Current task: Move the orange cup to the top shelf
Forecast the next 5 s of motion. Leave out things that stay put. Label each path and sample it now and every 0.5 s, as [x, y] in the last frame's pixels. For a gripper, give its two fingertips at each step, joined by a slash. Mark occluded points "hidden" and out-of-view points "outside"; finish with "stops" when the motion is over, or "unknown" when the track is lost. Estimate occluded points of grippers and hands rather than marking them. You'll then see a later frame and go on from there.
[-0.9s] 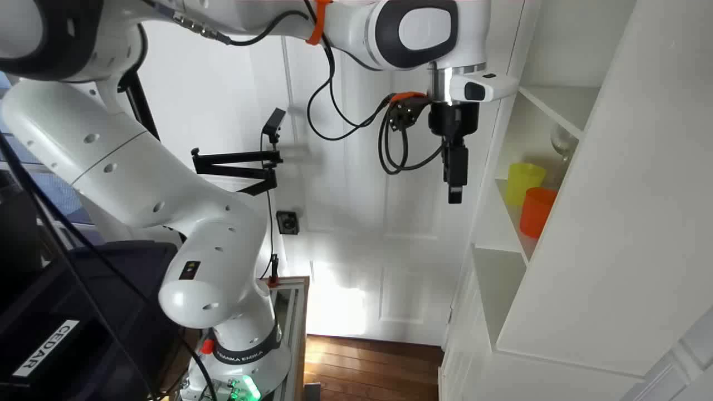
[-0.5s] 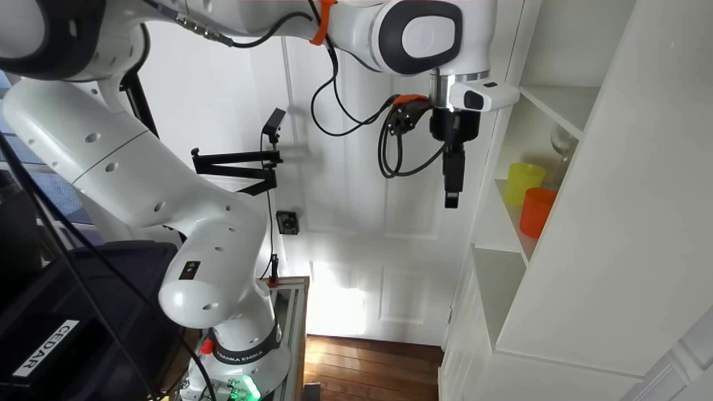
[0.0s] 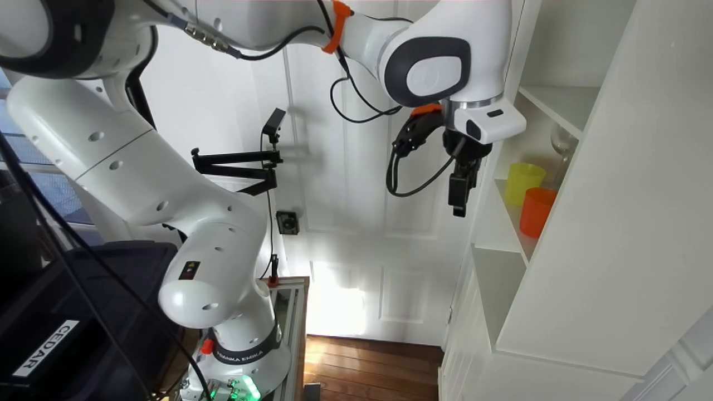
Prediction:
orange cup: [538, 213] [538, 213] [538, 213] [538, 213] [542, 213] [544, 213] [544, 213] [536, 213] [526, 212] [497, 210] [449, 188]
gripper: [460, 215]/[471, 188] [489, 211]/[508, 179] [499, 217]/[525, 185] [498, 225]/[527, 195] [503, 225]/[535, 196] [512, 223]/[545, 193] [507, 231]/[541, 204] [510, 231]/[529, 216] [509, 223]/[511, 220] [484, 225]/[486, 223] [438, 202]/[439, 200]

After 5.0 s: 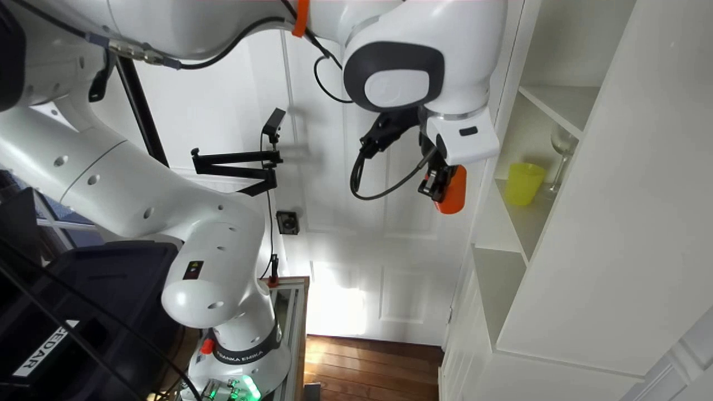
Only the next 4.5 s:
orange cup: [449, 188] [440, 158] [449, 149] [490, 96] [533, 74] [565, 76] [581, 81] stops
gripper: [438, 202]/[439, 200] [430, 168]/[431, 166] [436, 166]/[438, 164] [481, 110]/[482, 108] [525, 90]/[526, 87] [557, 86]/[558, 84] [560, 92]/[573, 77] [570, 90]/[598, 53] [574, 62]/[591, 19] [547, 36]/[545, 6]

